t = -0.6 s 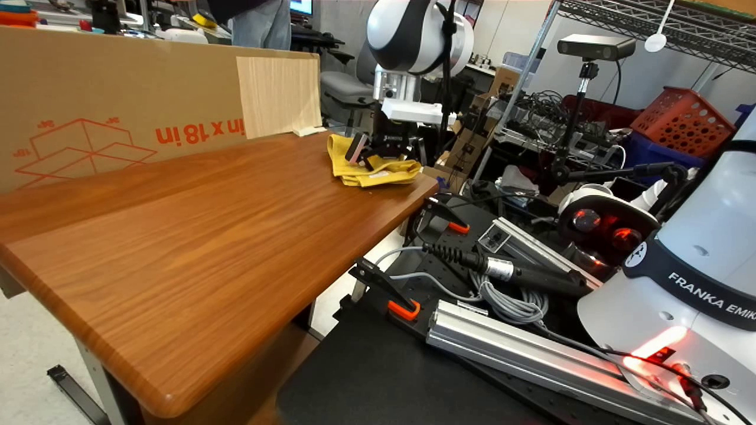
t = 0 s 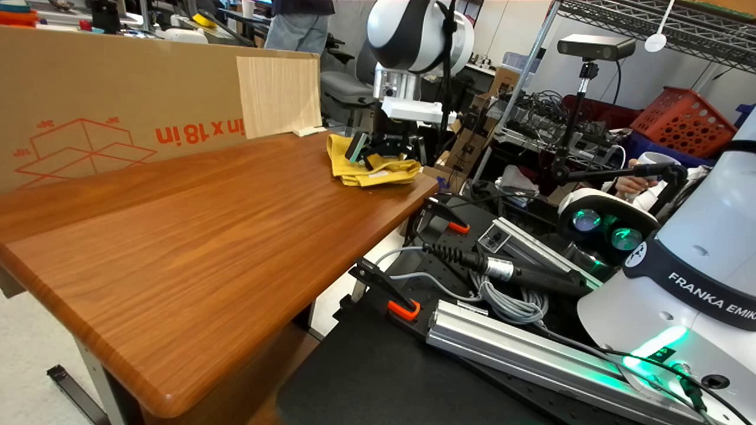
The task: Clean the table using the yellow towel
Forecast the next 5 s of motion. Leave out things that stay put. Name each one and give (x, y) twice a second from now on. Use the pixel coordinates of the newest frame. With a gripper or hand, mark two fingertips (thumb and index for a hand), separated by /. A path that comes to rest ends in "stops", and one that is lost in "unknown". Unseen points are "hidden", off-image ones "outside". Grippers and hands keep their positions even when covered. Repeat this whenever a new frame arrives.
yellow towel: (369, 164) (361, 164) (354, 164) (356, 156) (358, 147) (349, 146) (331, 169) (331, 205) (337, 238) (311, 221) (285, 208)
human hand: (633, 162)/(648, 182) (607, 153)/(624, 175) (581, 145)/(599, 168) outside outside outside outside outside outside outside outside
gripper: (400, 183)/(366, 184) (400, 183)/(365, 184) (391, 176)/(355, 177) (380, 175)/(343, 176) (388, 168)/(352, 167) (377, 166)/(343, 167) (362, 180)/(329, 191) (365, 214)/(336, 238) (376, 238)/(349, 270) (358, 223)/(323, 246) (329, 206)/(287, 222)

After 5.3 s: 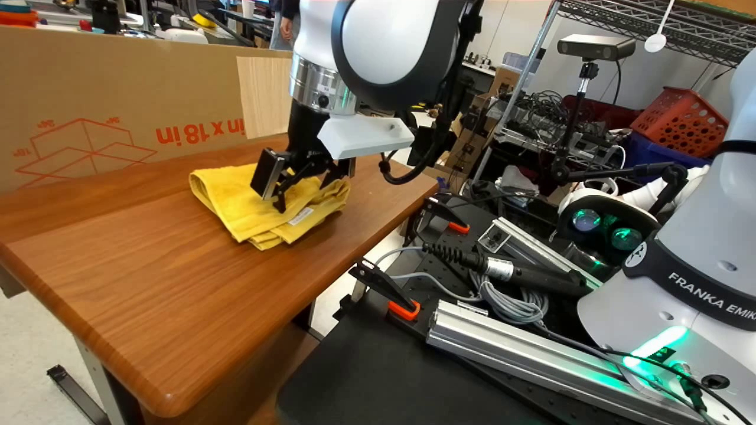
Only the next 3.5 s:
yellow towel: (268, 202) (280, 185) (281, 175) (199, 208) (118, 242) (126, 237) (195, 207) (264, 177)
gripper: (322, 198)/(278, 212) (328, 189)/(285, 198) (322, 189)/(279, 197) (260, 224)/(201, 244) (203, 249)/(126, 277) (192, 211)/(120, 220) (283, 183)/(237, 181) (337, 133)/(299, 120)

